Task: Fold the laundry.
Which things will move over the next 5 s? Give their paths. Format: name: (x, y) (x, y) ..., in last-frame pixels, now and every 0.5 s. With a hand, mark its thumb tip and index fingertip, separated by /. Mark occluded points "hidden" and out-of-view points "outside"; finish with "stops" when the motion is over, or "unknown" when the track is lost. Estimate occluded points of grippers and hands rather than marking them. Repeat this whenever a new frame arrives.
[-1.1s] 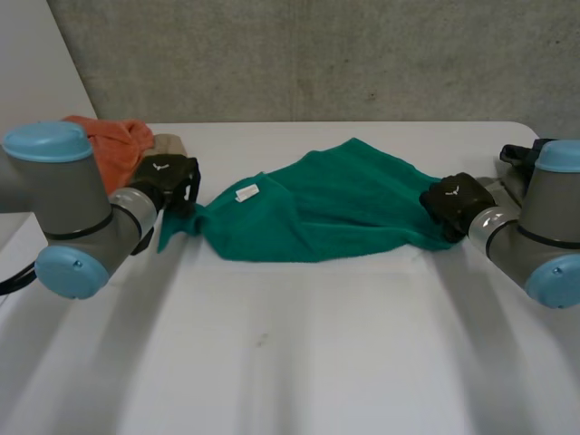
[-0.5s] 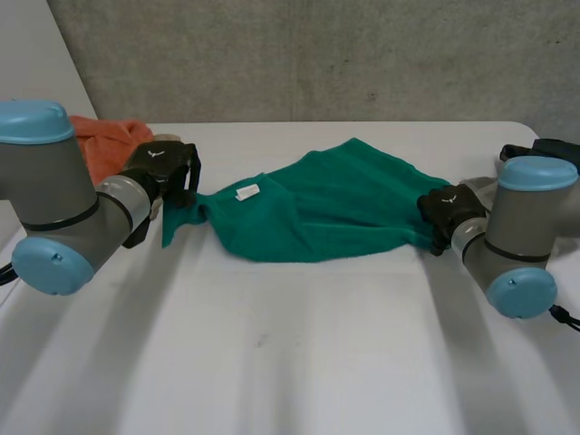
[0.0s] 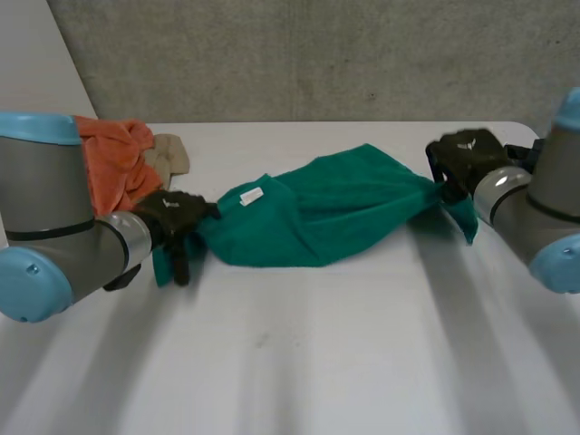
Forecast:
green towel: (317, 209) (315, 174) (312, 139) (306, 132) (292, 214) (291, 214) (290, 213) (290, 213) (290, 211) (310, 259) (304, 186)
left gloved robot hand: (182, 279)/(217, 216) (167, 212)/(192, 166) (152, 146)/(166, 117) (147, 127)/(153, 106) (172, 263)/(185, 221) (166, 254)/(181, 216) (150, 241)/(163, 217) (141, 236)/(151, 216) (134, 227)/(143, 211) (116, 303)/(135, 277) (107, 161)/(121, 141)
right gloved robot hand: (450, 198)/(438, 179) (445, 162)/(433, 143) (439, 126)/(429, 106) (431, 132)/(419, 110) (417, 274)/(397, 240) (421, 270)/(399, 232) (430, 264)/(406, 215) (437, 255)/(405, 215) (412, 233)/(385, 212) (536, 311)/(492, 282) (532, 166)/(507, 143)

